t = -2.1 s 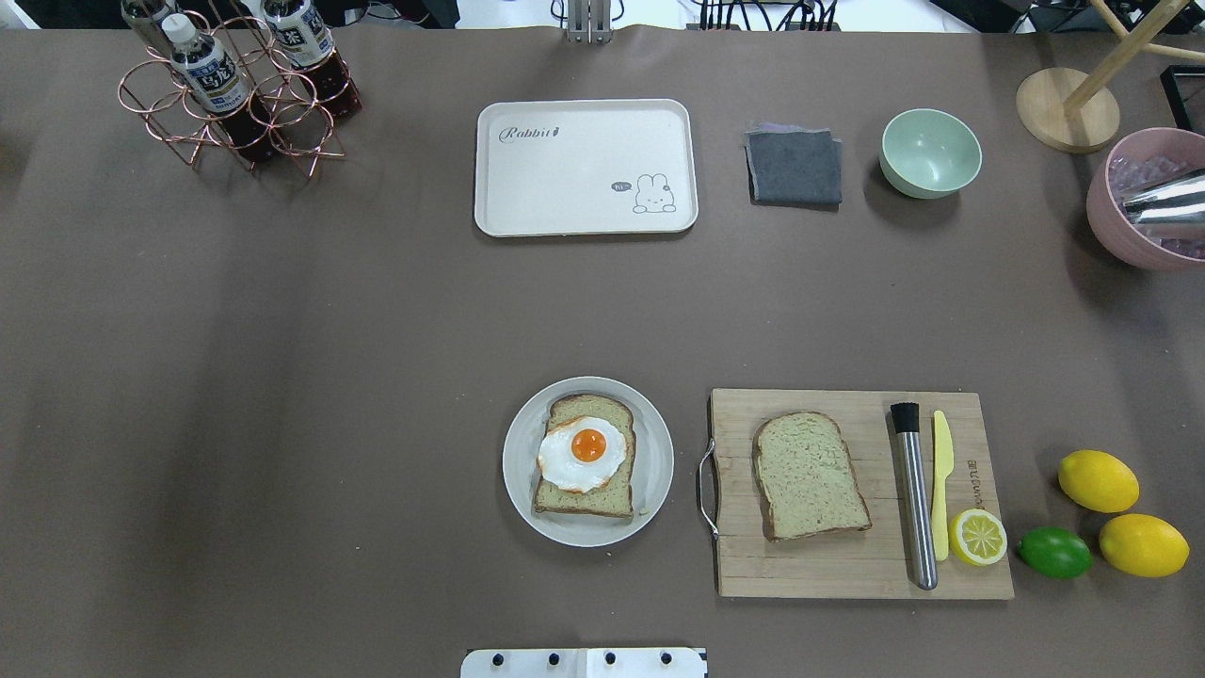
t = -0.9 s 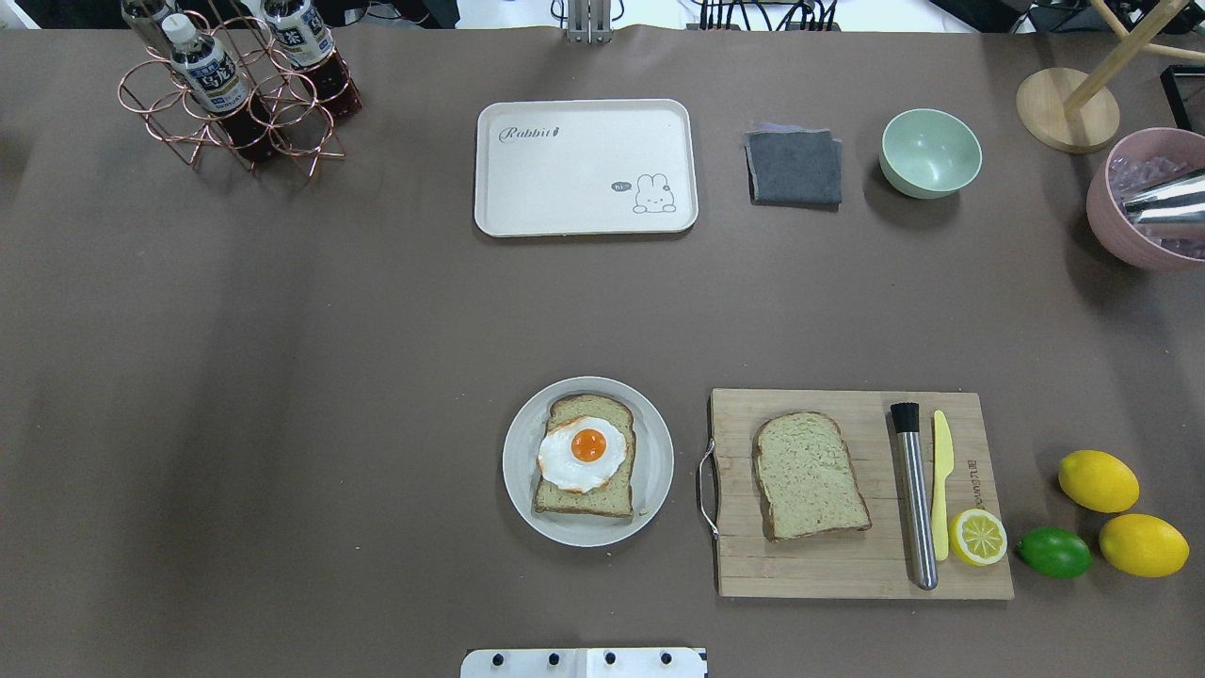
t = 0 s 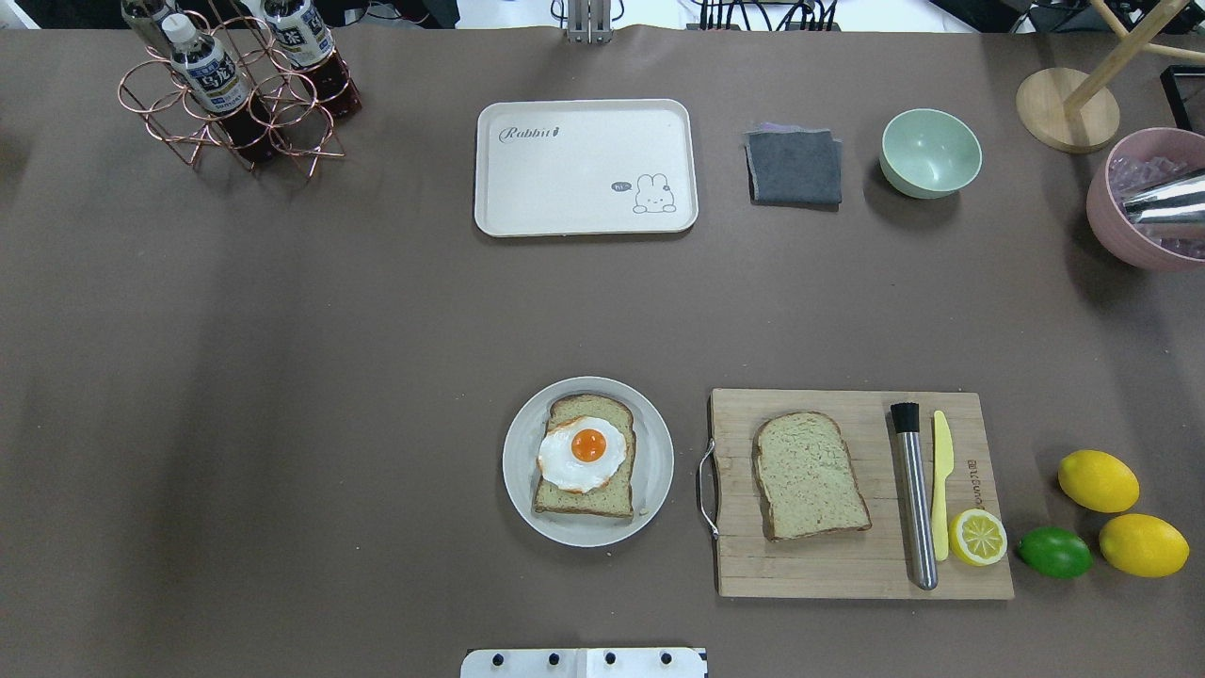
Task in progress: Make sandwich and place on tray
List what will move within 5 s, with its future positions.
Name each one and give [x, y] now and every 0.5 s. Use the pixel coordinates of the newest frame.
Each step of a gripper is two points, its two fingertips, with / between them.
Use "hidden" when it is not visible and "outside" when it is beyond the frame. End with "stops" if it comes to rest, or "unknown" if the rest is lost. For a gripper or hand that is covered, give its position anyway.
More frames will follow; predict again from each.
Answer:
robot's left gripper: outside outside outside outside outside/[25, 192] [161, 221]/[217, 217] [245, 226]/[299, 210] [266, 229]/[320, 212] stops
robot's right gripper: outside outside outside [1182, 246]/outside [1129, 243]/[1186, 222] [1019, 242]/[1076, 229] [917, 275]/[975, 269] [834, 352]/[892, 345] [824, 422]/[878, 410] [815, 451]/[868, 437] [811, 466]/[842, 458]

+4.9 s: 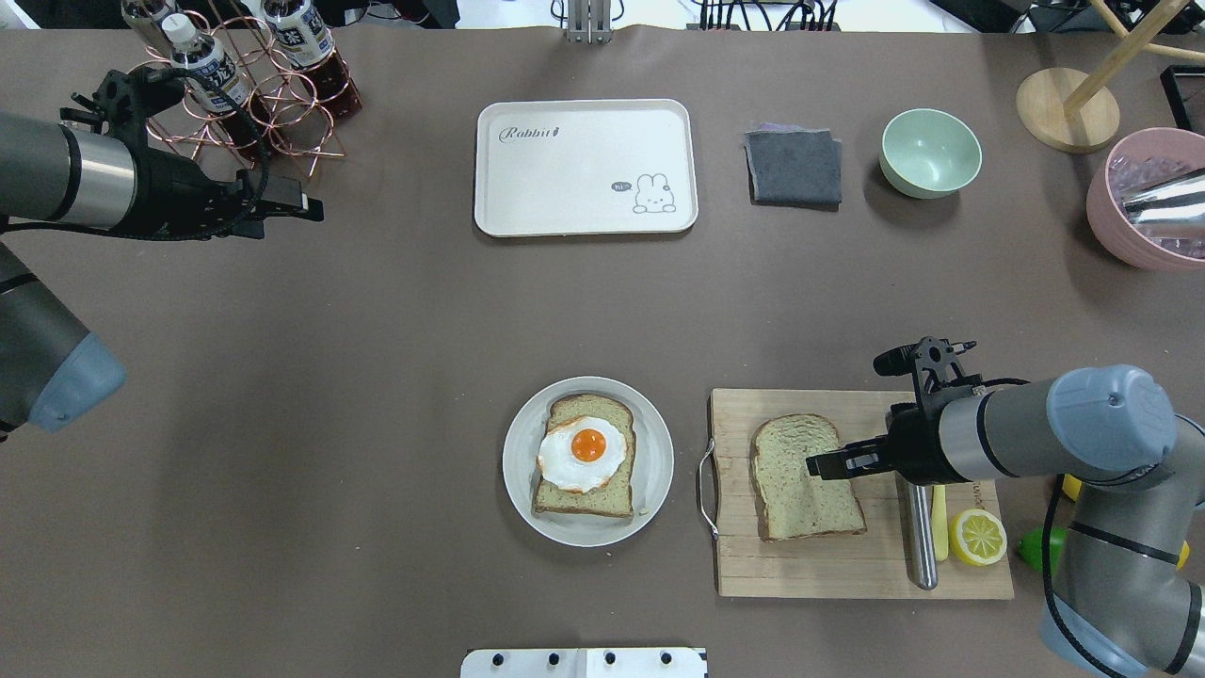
plain bread slice: [806, 478] [803, 480] [802, 480] [798, 483] [795, 484] [785, 461] [749, 433] [671, 431] [600, 458] [580, 454] [584, 453]
robot's right gripper: [812, 465]/[843, 457] [814, 471]/[846, 462] [817, 472]/[849, 463] [824, 470]/[841, 465] [830, 466]/[833, 466] [826, 445]/[828, 445] [801, 412]/[803, 412] [716, 417]/[718, 417] [648, 449]/[649, 449] [626, 445]/[628, 445] [632, 442]/[634, 442]

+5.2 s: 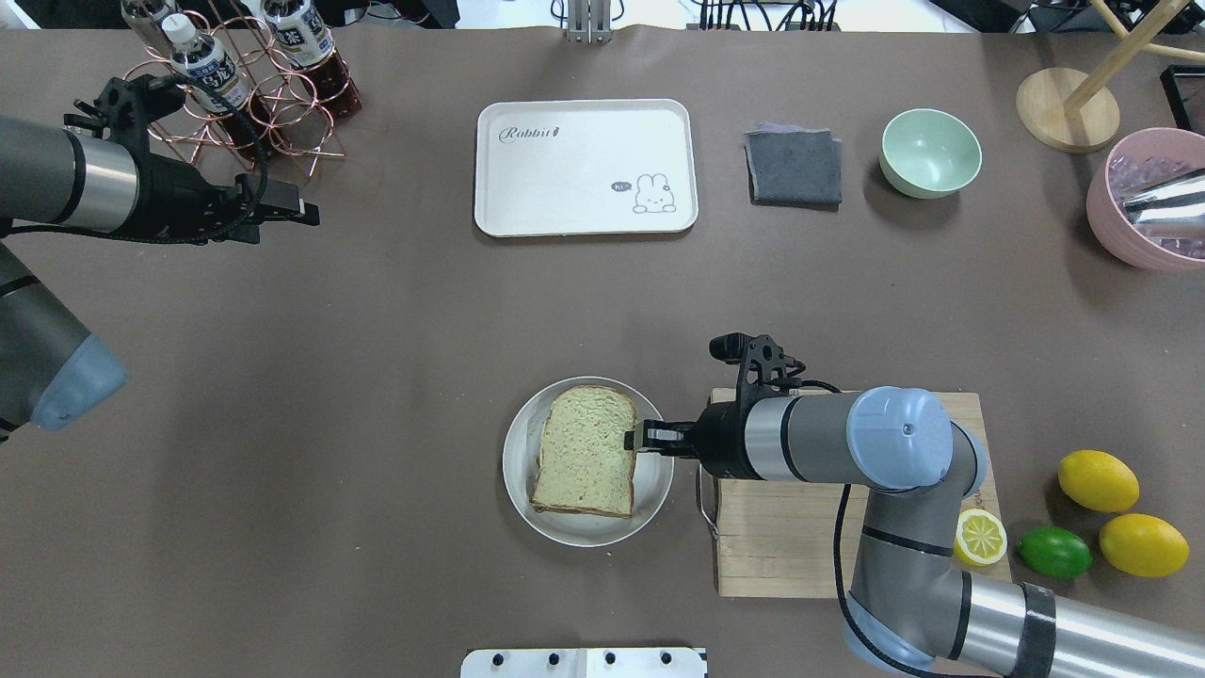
robot's left gripper: [261, 232]/[316, 217] [268, 230]/[323, 214] [319, 246]/[373, 229] [409, 307]/[465, 289] [458, 381]/[518, 369] [493, 433]/[526, 430] [498, 454]/[531, 451] [492, 442]/[524, 439] [494, 447]/[527, 444] [498, 452]/[522, 450] [511, 451]/[514, 451]
robot's right gripper: [631, 441]/[637, 441] [614, 422]/[660, 430] [638, 377]/[701, 393] [741, 310]/[804, 335] [824, 293]/[890, 314] stops

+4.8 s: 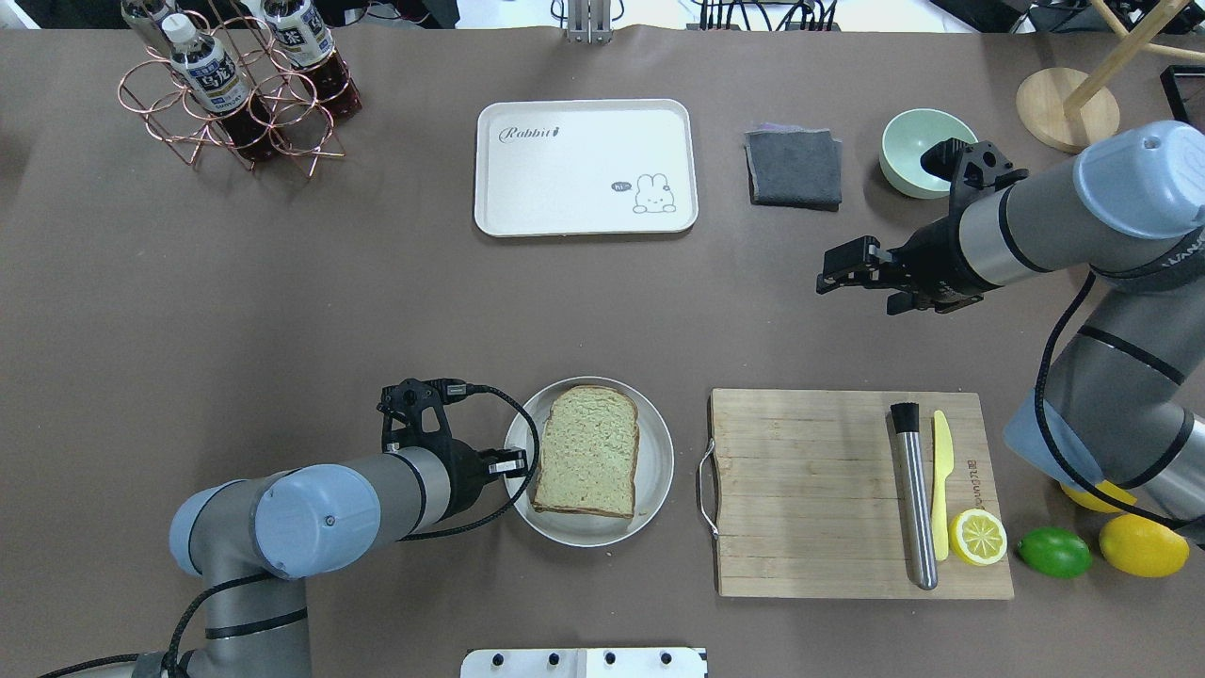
plain bread slice: [586, 452] [594, 424] [604, 366] [605, 251] [598, 182] [595, 171] [592, 159] stops
round white plate: [587, 461] [595, 438] [604, 380] [603, 259] [595, 189] [591, 177] [587, 165] stops
bread slice with egg topping: [586, 458] [594, 432] [604, 377] [605, 262] [598, 193] [595, 181] [592, 169] stops
robot's left gripper: [505, 452]/[516, 451] [516, 444]/[518, 443] [518, 393]/[519, 392] [526, 292]/[528, 291] [522, 194]/[524, 193] [517, 173]/[519, 172] [525, 190]/[527, 189] [516, 196]/[535, 182] [455, 178]/[507, 141] [354, 154]/[411, 126] [259, 147]/[314, 119]
robot's right gripper: [821, 287]/[886, 306] [822, 286]/[888, 305] [823, 286]/[888, 305] [824, 285]/[889, 304] [826, 282]/[891, 301] [828, 279]/[894, 299] [828, 276]/[893, 295] [828, 270]/[893, 290] [827, 254]/[892, 273] [842, 209]/[908, 222] [892, 211]/[960, 212]

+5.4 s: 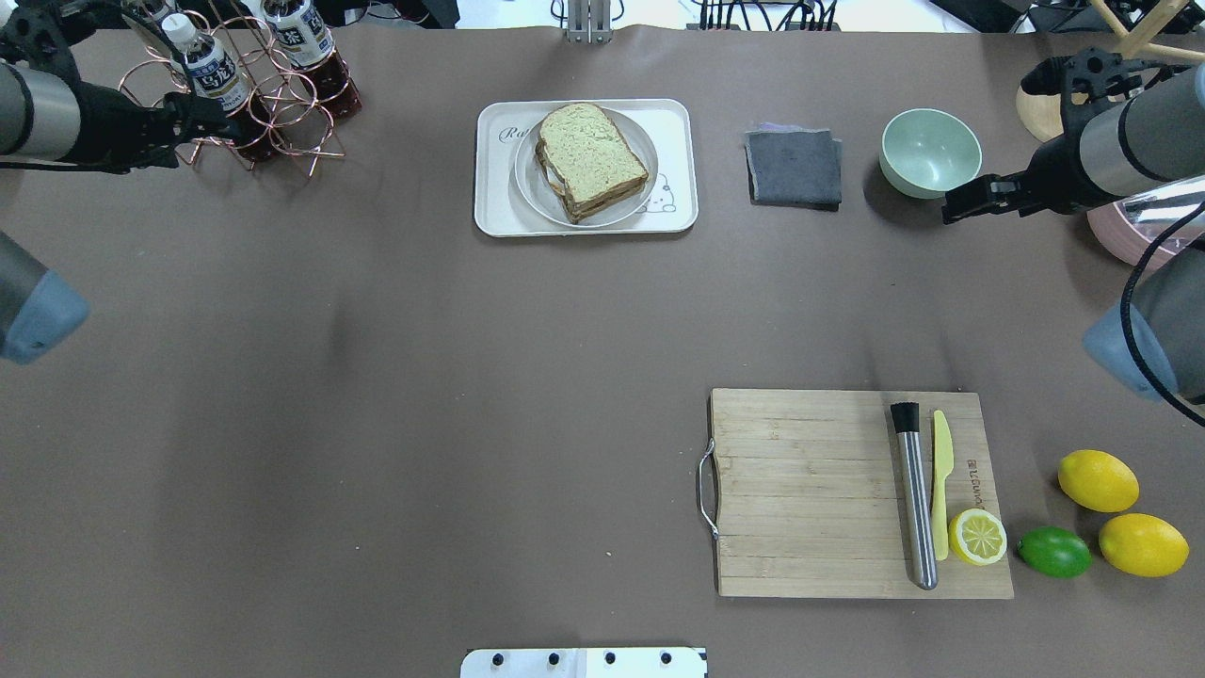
robot's left gripper: [174, 157]/[232, 133] [80, 181]/[136, 160] outside/[49, 184] outside outside outside outside outside outside outside outside
robot's right gripper: [950, 215]/[1020, 207] [1017, 208]/[1090, 200] [1112, 223]/[1192, 209] [1172, 246]/outside [1203, 260]/outside outside outside outside outside outside outside

